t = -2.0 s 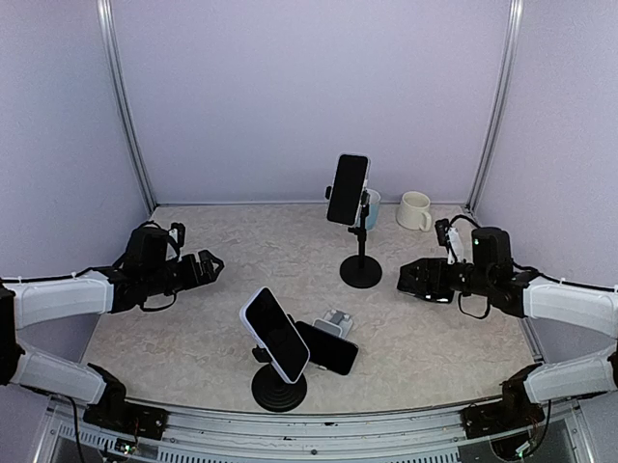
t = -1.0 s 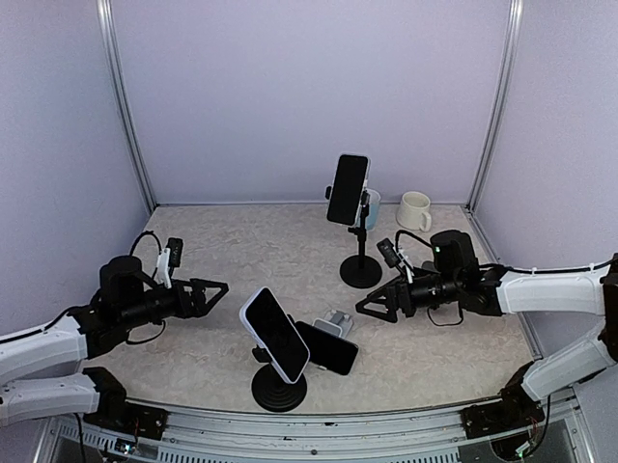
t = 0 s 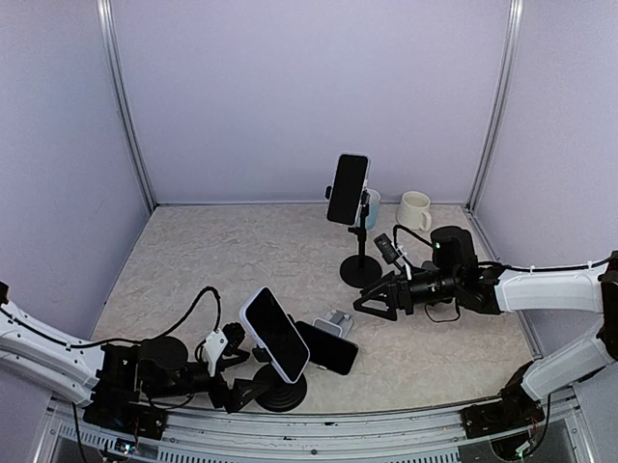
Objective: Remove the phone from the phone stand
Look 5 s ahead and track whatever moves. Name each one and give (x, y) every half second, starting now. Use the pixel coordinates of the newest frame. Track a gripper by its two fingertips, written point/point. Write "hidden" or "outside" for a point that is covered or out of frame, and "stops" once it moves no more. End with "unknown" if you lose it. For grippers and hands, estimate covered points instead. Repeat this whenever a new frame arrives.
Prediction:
phone in lavender case: (275, 334) (275, 334) (264, 324) (245, 302) (248, 275) (272, 262) (276, 260) (273, 260) (271, 259) stops
black stand with angled neck: (275, 374) (275, 374) (267, 365) (251, 345) (249, 321) (269, 307) stops
robot's left gripper: (250, 356)/(269, 386) (266, 345)/(283, 372) (266, 341)/(276, 354) (243, 322)/(249, 328) (250, 299)/(256, 305) (271, 284)/(275, 290) (265, 261)/(284, 287) (228, 255)/(252, 285) (241, 275)/(266, 314) (233, 263)/(262, 302) (235, 260)/(263, 299)
robot's right gripper: (355, 306)/(362, 295) (355, 305)/(362, 294) (354, 305)/(361, 294) (354, 304)/(361, 293) (351, 299)/(358, 287) (346, 285)/(354, 274) (320, 285)/(335, 265) (296, 290)/(309, 263) (281, 294)/(289, 268) (276, 291)/(286, 266) (272, 291)/(283, 265)

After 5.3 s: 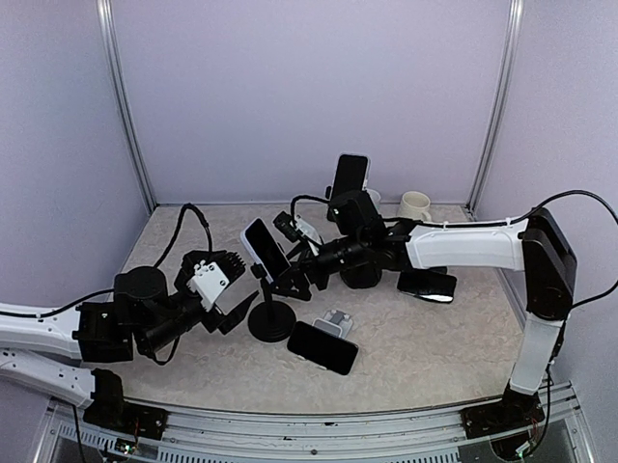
phone in lavender case: (267, 256) (266, 255) (264, 255) (264, 255) (264, 255) (264, 256) (262, 256) (261, 258) (267, 263) (274, 264) (290, 259)
black stand with angled neck: (268, 304) (267, 303) (266, 302) (266, 302) (266, 303) (266, 303) (265, 304) (263, 306) (263, 306) (263, 304) (259, 294)
robot's left gripper: (226, 254)/(257, 294) (234, 261)/(253, 287) (244, 263)/(257, 284) (246, 257)/(258, 277) (252, 264)/(258, 276) (251, 265)/(257, 276) (249, 267)/(254, 278) (245, 270)/(251, 282) (245, 270)/(250, 281) (244, 268)/(251, 279) (239, 262)/(246, 272)
robot's right gripper: (269, 290)/(282, 265) (265, 285)/(281, 264) (264, 285)/(278, 267) (264, 286)/(277, 268) (263, 287)/(280, 267) (263, 286)/(277, 269) (262, 287)/(276, 270) (261, 288)/(274, 272) (270, 294)/(276, 280) (273, 299)/(275, 286) (281, 284)/(281, 271)

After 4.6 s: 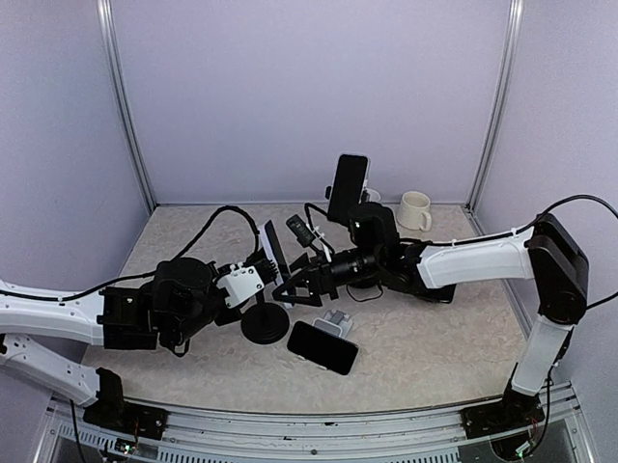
phone in lavender case: (276, 263) (294, 257) (314, 242) (316, 247) (317, 250) (315, 247) (308, 241) (298, 238) (289, 234) (282, 235) (279, 239)
black stand with angled neck: (263, 304) (257, 291) (223, 263) (200, 232) (202, 213) (203, 218) (203, 218) (203, 218) hidden (203, 218) (203, 218)
robot's left gripper: (244, 267)/(251, 278) (235, 257)/(242, 267) (210, 229)/(217, 238) (190, 201)/(196, 208) (190, 181)/(196, 187) (186, 178)/(203, 192) (172, 184)/(199, 200) (152, 178)/(194, 182) (197, 195)/(233, 198) (250, 222)/(273, 226) (266, 234)/(274, 233)
robot's right gripper: (275, 295)/(276, 282) (286, 287)/(288, 274) (307, 273)/(308, 259) (311, 279)/(311, 265) (311, 281)/(312, 267) (310, 280)/(311, 266) (304, 273)/(307, 258) (290, 269)/(298, 255) (280, 259)/(295, 246) (271, 261)/(289, 249) (268, 268)/(288, 254)

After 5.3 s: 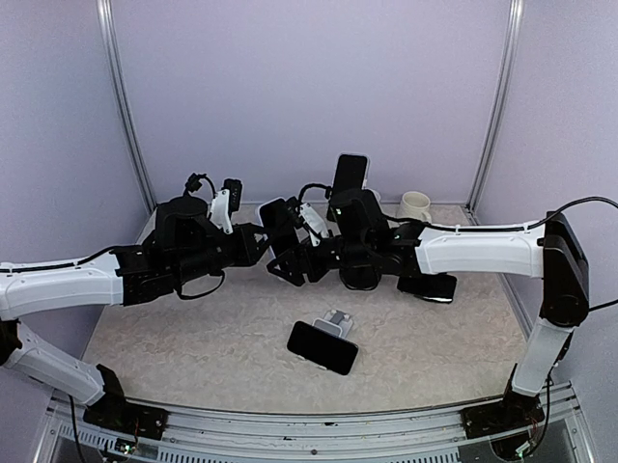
phone in lavender case: (280, 239) (275, 231) (284, 240) (286, 243) (284, 239) (275, 239) (268, 241) (266, 243) (265, 246) (242, 249) (206, 261)
robot's left gripper: (271, 234)/(273, 234) (263, 225)/(265, 225) (272, 235)/(273, 236) (272, 231)/(273, 232) (227, 198)/(243, 200) (240, 229)/(267, 225) (251, 246)/(284, 238) (252, 249)/(288, 238) (255, 252)/(283, 242) (233, 253)/(260, 244) (189, 260)/(215, 254)
robot's right gripper: (270, 268)/(290, 253) (280, 267)/(296, 248) (295, 271)/(293, 258) (295, 260)/(295, 259) (293, 258)/(293, 256) (279, 253)/(280, 251) (277, 260)/(279, 258) (273, 258)/(275, 257) (270, 265)/(272, 263) (256, 266)/(275, 254) (268, 274)/(289, 258)

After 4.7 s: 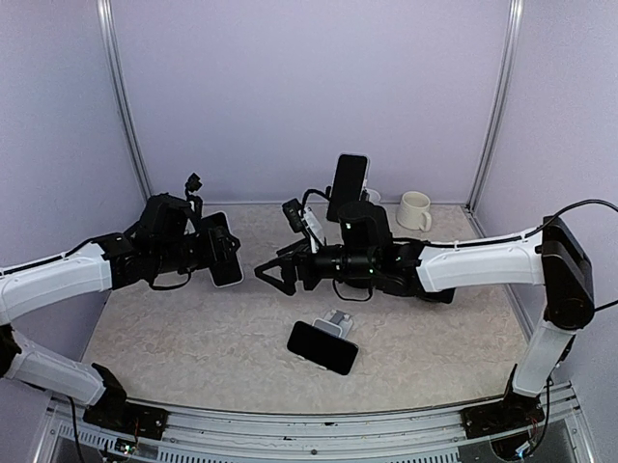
phone in lavender case: (221, 250) (191, 271) (180, 279) (185, 285) stops
robot's left gripper: (211, 252)/(237, 244) (179, 272)/(205, 268) (170, 280)/(194, 279) (176, 285)/(201, 286) (177, 285)/(202, 287) (172, 283)/(204, 285) (154, 248)/(189, 244) (147, 214)/(182, 206) (164, 213)/(199, 209) (167, 211)/(202, 207) (177, 216)/(211, 213)
robot's right gripper: (256, 272)/(279, 255) (274, 272)/(293, 255) (282, 276)/(299, 257) (287, 277)/(303, 258) (289, 274)/(304, 254) (294, 267)/(310, 246) (330, 232)/(349, 217) (373, 202)/(394, 203) (359, 196)/(374, 202) (359, 199)/(368, 202) (359, 200)/(364, 201)

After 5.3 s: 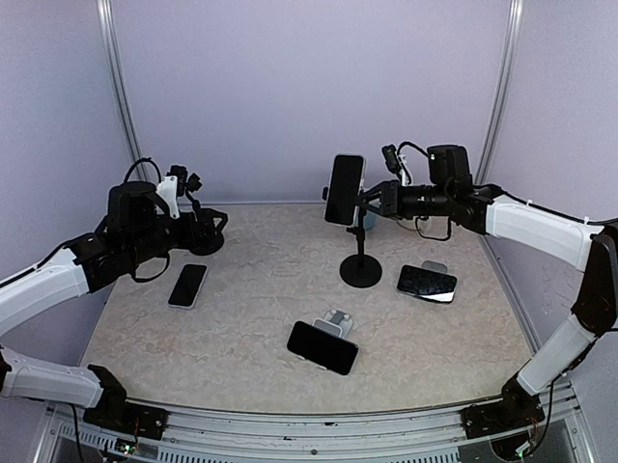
phone in clear case: (345, 190) (329, 195) (314, 199) (311, 201) (310, 201) (307, 203) (311, 204) (318, 205) (317, 194) (286, 191) (233, 206)
black stand with clamp: (357, 239) (346, 243) (331, 249) (327, 252) (326, 252) (325, 253) (326, 253) (327, 254) (327, 255) (318, 247) (299, 233)
robot's left gripper: (191, 218)/(226, 218) (246, 217)/(282, 223) (286, 218)/(322, 222) (297, 226)/(333, 230) (295, 225)/(327, 227) (290, 226)/(320, 228) (292, 226)/(318, 228) (308, 231)/(333, 237) (306, 224)/(332, 231) (284, 221)/(308, 228) (229, 234)/(254, 234)
robot's right gripper: (356, 201)/(361, 202) (339, 206)/(344, 207) (324, 210)/(329, 211) (322, 210)/(327, 211) (321, 212)/(326, 213) (321, 214)/(326, 216) (323, 215)/(328, 216) (326, 216)/(331, 218) (330, 217)/(334, 217) (329, 211)/(333, 212) (303, 190)/(306, 192)

